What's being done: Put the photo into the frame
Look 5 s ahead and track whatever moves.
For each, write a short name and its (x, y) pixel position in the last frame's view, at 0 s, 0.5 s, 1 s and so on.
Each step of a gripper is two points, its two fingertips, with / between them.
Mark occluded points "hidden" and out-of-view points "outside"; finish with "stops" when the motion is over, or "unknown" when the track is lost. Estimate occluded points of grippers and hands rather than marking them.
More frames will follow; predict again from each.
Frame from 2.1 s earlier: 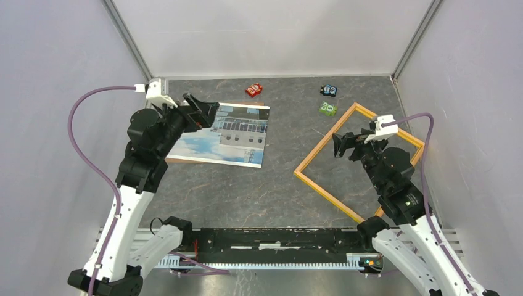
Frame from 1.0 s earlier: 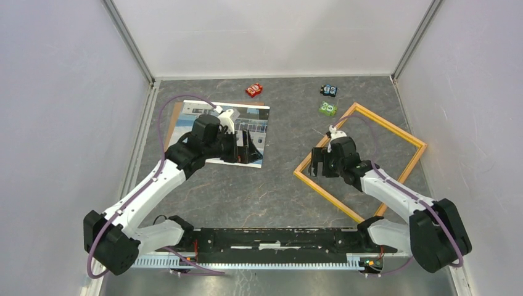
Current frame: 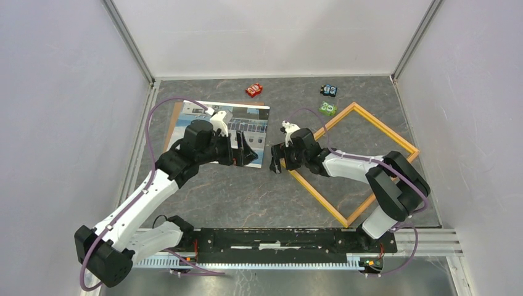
robot's left gripper: (238, 153)/(257, 155) (232, 152)/(253, 150) (218, 147)/(230, 131) (216, 148)/(228, 132) (216, 152)/(228, 136) (217, 152)/(229, 136) (220, 152)/(231, 136) (220, 151)/(231, 135) (221, 152)/(232, 136) (222, 152)/(232, 136) (207, 147)/(221, 131)
robot's right gripper: (271, 167)/(288, 161) (274, 159)/(291, 151) (255, 155)/(267, 154) (252, 153)/(262, 154) (253, 152)/(263, 153) (252, 153)/(261, 155) (252, 156)/(261, 158) (251, 152)/(260, 156) (252, 152)/(261, 156) (250, 151)/(259, 155) (254, 157)/(263, 161)

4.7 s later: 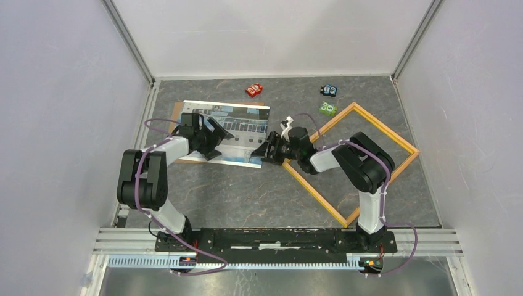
robot's left gripper: (220, 152)/(232, 137) (193, 141)/(205, 124) (163, 134)/(176, 118) (164, 132)/(178, 118) (163, 138)/(177, 124) (163, 140)/(175, 125) (163, 139)/(171, 123) (170, 162)/(177, 143) (173, 160)/(188, 143) (196, 165)/(209, 149) (199, 163)/(210, 146)
robot's right gripper: (252, 155)/(261, 159) (254, 158)/(263, 162) (253, 159)/(263, 160) (256, 153)/(266, 153) (253, 149)/(263, 149) (253, 149)/(263, 149) (255, 149)/(265, 148) (262, 146)/(275, 144) (272, 146)/(284, 146) (270, 145)/(278, 147) (261, 149)/(267, 153)

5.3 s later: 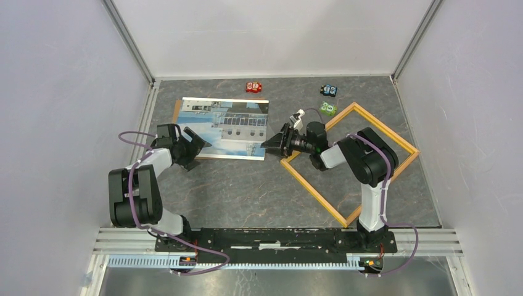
clear glazing sheet: (222, 128) (222, 128) (222, 128) (222, 128) (221, 128) (221, 128) (221, 128) (229, 126) (286, 137) (292, 146) (285, 151)
robot's left gripper: (199, 163)/(210, 146) (199, 163)/(210, 146) (199, 163)/(210, 146) (200, 162)/(211, 146) (200, 162)/(211, 146) (200, 162)/(211, 146) (200, 162)/(211, 146) (202, 164)/(216, 150) (223, 147)/(242, 141) (237, 156)/(256, 154) (244, 155)/(262, 154)
robot's right gripper: (262, 146)/(266, 151) (272, 132)/(282, 135) (270, 140)/(278, 143) (266, 134)/(272, 140) (264, 130)/(270, 135) (266, 125)/(272, 132) (263, 124)/(266, 128) (269, 126)/(269, 126) (321, 146)/(321, 146) (329, 141)/(340, 145) (317, 165)/(327, 170)

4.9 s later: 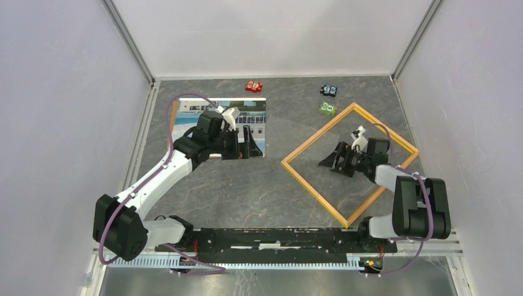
clear glazing sheet: (285, 150) (284, 154) (290, 147) (313, 144) (335, 151) (344, 155) (347, 158) stops
robot's left gripper: (244, 155)/(262, 154) (250, 148)/(266, 147) (247, 138)/(264, 140) (243, 140)/(261, 143) (245, 143)/(263, 148) (247, 145)/(266, 152) (248, 146)/(267, 153) (250, 148)/(268, 156) stops
robot's right gripper: (319, 164)/(330, 169) (314, 171)/(319, 175) (319, 159)/(319, 159) (346, 148)/(346, 148) (365, 158)/(365, 158) (372, 163)/(372, 163) (374, 166)/(374, 166) (377, 170)/(377, 170) stops

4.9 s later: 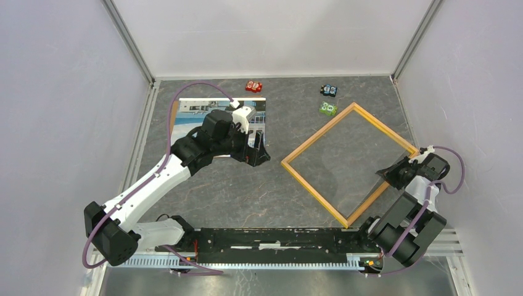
robot's left gripper: (251, 148)/(269, 157) (252, 149)/(270, 158) (252, 149)/(270, 158) (253, 150)/(271, 160) (253, 151)/(271, 160) (253, 151)/(271, 160) (252, 150)/(270, 160) (227, 139)/(248, 141) (218, 140)/(233, 128) (216, 142)/(231, 129) (217, 146)/(231, 132)
robot's right gripper: (379, 172)/(379, 172) (380, 172)/(380, 172) (381, 172)/(381, 172) (382, 172)/(382, 172) (382, 167)/(382, 167) (383, 161)/(385, 164) (391, 148)/(414, 161) (297, 142)/(315, 141) (261, 142)/(273, 144) (259, 150)/(271, 154) (255, 150)/(266, 155)

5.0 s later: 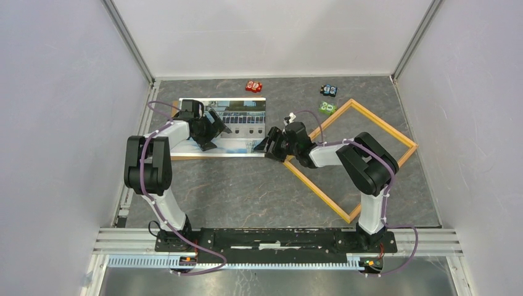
photo of building and sky: (220, 128) (219, 127) (219, 127) (214, 127) (232, 128) (369, 59) (369, 133) (350, 141) (356, 143) (354, 147) (351, 154)
robot's left gripper: (217, 146)/(231, 132) (217, 145)/(231, 132) (216, 145)/(230, 132) (215, 148)/(229, 134) (210, 127)/(230, 118) (208, 117)/(231, 112) (209, 117)/(234, 115) stops
robot's right gripper: (255, 149)/(265, 155) (254, 146)/(262, 153) (252, 138)/(259, 144) (250, 122)/(252, 123) (266, 113)/(266, 113) (397, 65)/(397, 65) (343, 149)/(343, 149) (334, 162)/(334, 162) (341, 161)/(341, 161) (339, 168)/(345, 160) (323, 163)/(342, 147)

